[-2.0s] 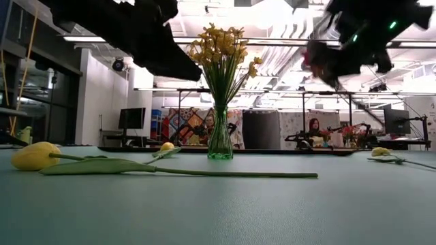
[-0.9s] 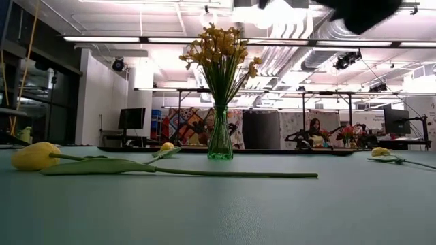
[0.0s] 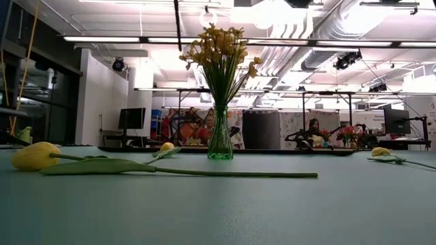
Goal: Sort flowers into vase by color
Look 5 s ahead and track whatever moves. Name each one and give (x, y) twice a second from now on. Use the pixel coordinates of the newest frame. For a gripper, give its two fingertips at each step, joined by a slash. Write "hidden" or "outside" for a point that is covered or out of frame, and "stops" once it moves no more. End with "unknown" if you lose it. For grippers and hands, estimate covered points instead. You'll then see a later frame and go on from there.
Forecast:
pink flower with long dark stem: (178, 24) (218, 19) (216, 15) (218, 17) (192, 20) (141, 26) (96, 29) hidden hidden hidden hidden
robot's right gripper: outside outside outside outside outside outside outside outside (201, 24)/(215, 29) stops

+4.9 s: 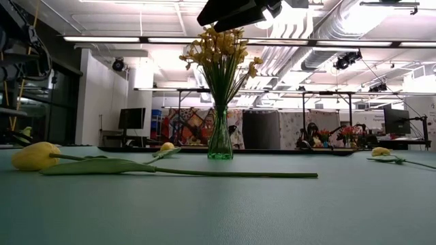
robot's right gripper: (200, 23)/(215, 30) (200, 23)/(215, 30) (200, 23)/(215, 30) (200, 23)/(215, 30) (200, 23)/(215, 30) (200, 23)/(215, 30) (200, 23)/(215, 30) (130, 43)/(149, 57) outside/(2, 78) outside outside

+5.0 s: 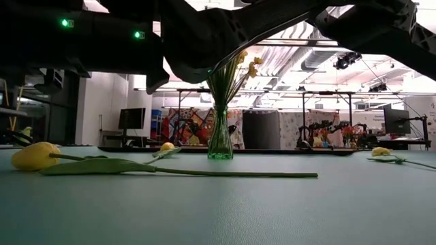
yellow tulip: (116, 165) (116, 165) (116, 165) (116, 165) (116, 165) (116, 165) (116, 165) (116, 165) (119, 166) (132, 167) (147, 167)
robot's right gripper: outside outside outside outside outside outside outside outside outside/(13, 132) (116, 160)/(125, 155) (133, 131)/(140, 128)

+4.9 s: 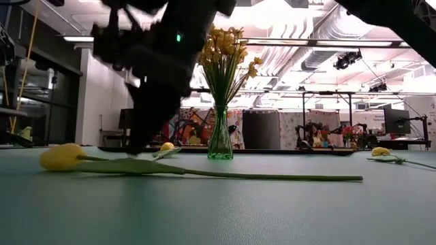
yellow tulip: (147, 167) (147, 167) (146, 167) (147, 167) (179, 136) (218, 97) hidden hidden hidden hidden hidden
robot's right gripper: (134, 153)/(140, 148) (155, 126)/(162, 129) (147, 160)/(160, 158) (150, 184)/(164, 180) (186, 161)/(186, 161) (266, 71)/(266, 71) (346, 31)/(346, 31) outside outside outside outside

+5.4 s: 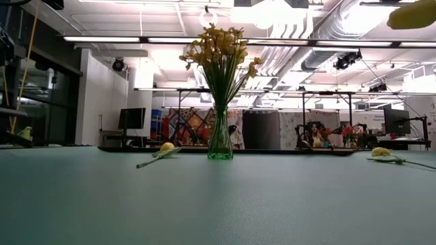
yellow tulip: (415, 16) (405, 8) (404, 4) (408, 20) (391, 91) (373, 158) stops

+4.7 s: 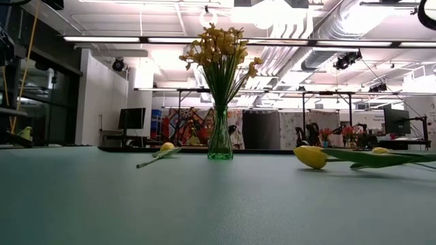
yellow tulip: (373, 158) (373, 158) (362, 154) (343, 123) (323, 89) (302, 54) (313, 54) (323, 57) (330, 49) stops
yellow textured glass vase: hidden hidden hidden hidden hidden (360, 137) (360, 137) (365, 137) (372, 138) stops
robot's right gripper: outside outside outside (434, 129)/(429, 143) (355, 81)/(359, 92) (327, 116)/(340, 118) (324, 120)/(348, 129) (331, 97)/(355, 111) (365, 95)/(386, 114) (375, 84)/(395, 106) (353, 98)/(390, 108)

